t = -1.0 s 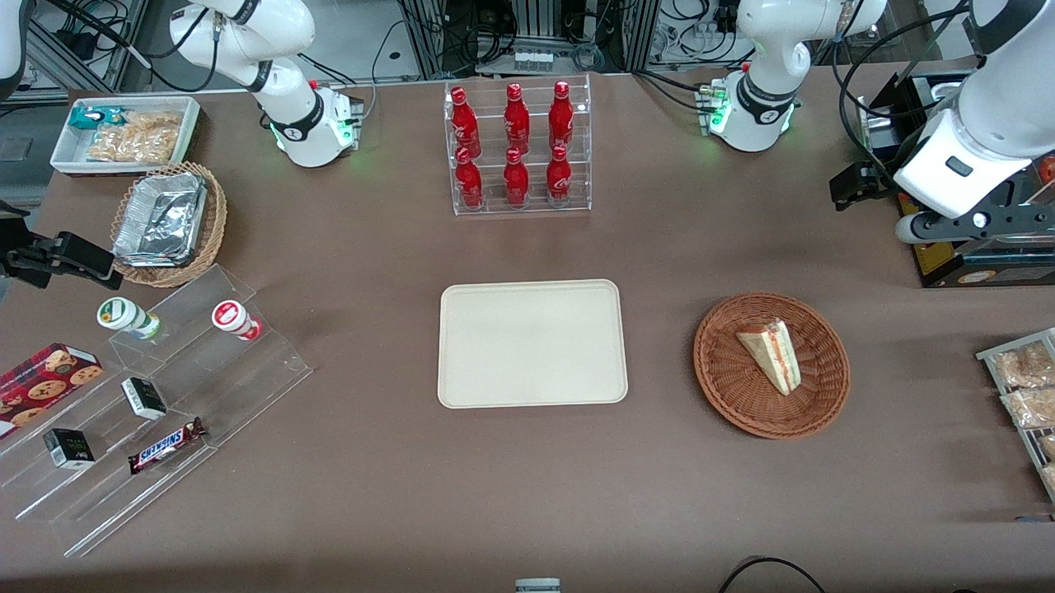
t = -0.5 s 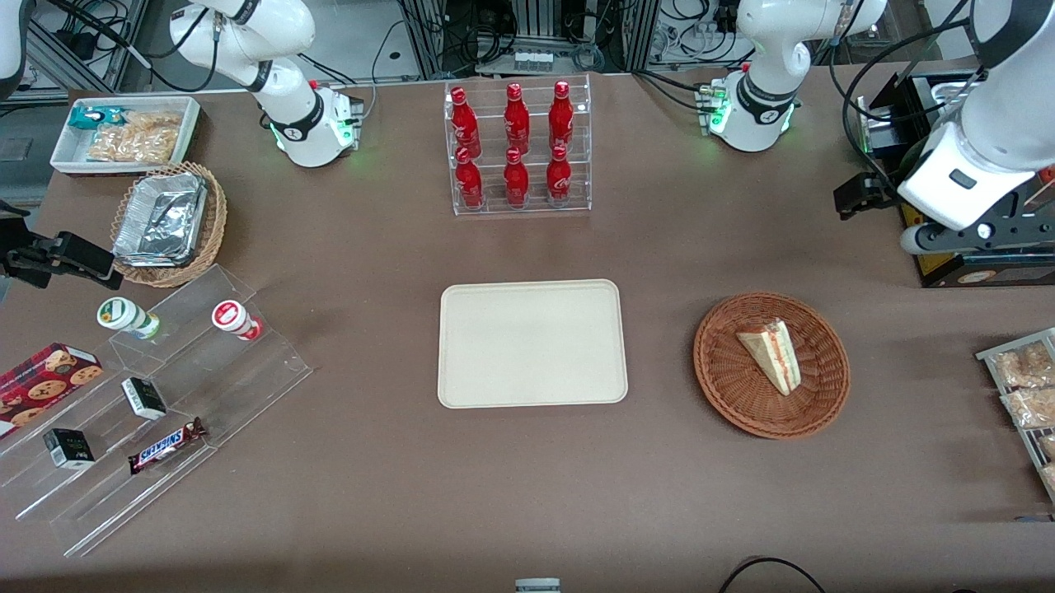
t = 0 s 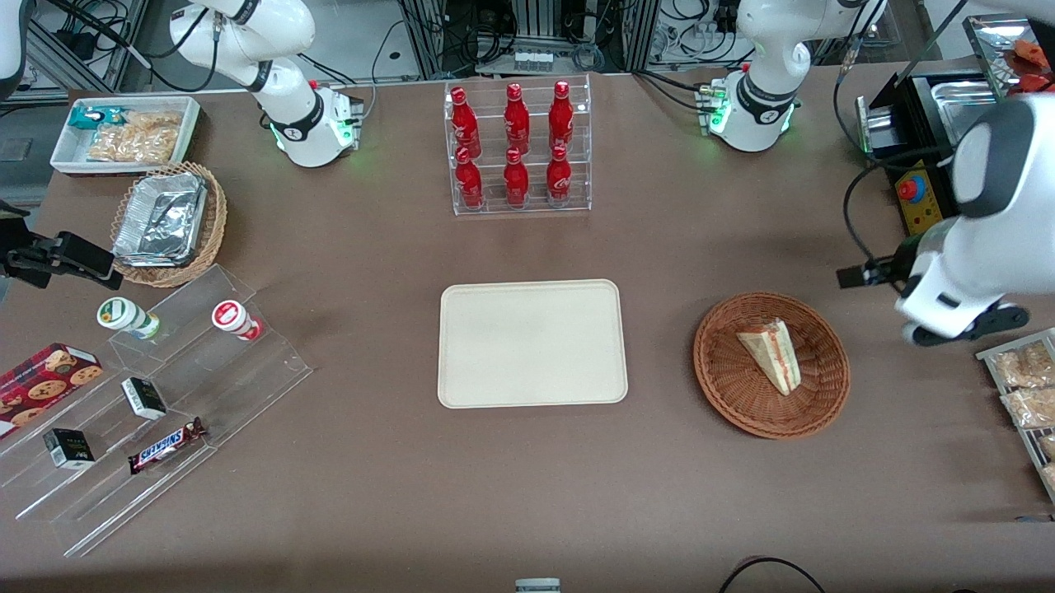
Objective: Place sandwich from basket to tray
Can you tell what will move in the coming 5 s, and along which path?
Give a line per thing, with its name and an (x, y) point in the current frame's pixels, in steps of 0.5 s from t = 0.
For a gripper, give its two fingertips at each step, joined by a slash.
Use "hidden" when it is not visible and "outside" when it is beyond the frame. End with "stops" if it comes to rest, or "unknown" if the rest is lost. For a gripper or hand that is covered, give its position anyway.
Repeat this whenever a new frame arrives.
wrapped triangular sandwich: (771, 354) (771, 354) (771, 354) (770, 354) (725, 348) (596, 330) (544, 343) stops
gripper: (844, 279)/(904, 264) (775, 341)/(814, 313) (758, 358)/(793, 330) (753, 354)/(780, 331) (749, 341)/(758, 335) (594, 296)/(602, 295) (547, 322)/(554, 322) (531, 338)/(564, 337) (571, 345)/(624, 339) (696, 303)/(757, 290) (830, 232)/(900, 218)

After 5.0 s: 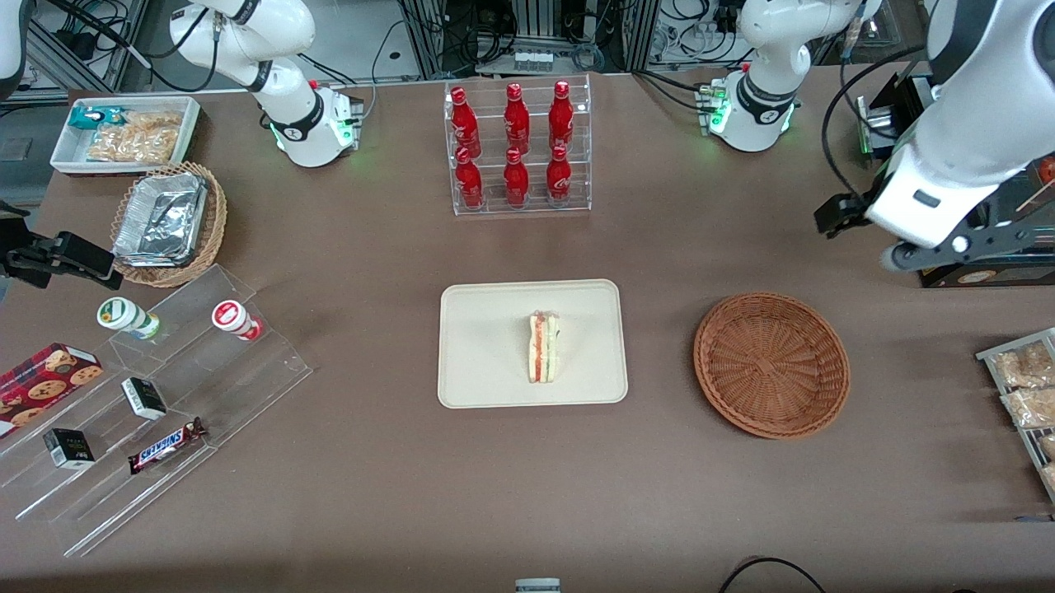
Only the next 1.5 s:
gripper: (832, 229)/(903, 215) (850, 178)/(923, 160) (857, 178)/(929, 160) (846, 175)/(917, 159)

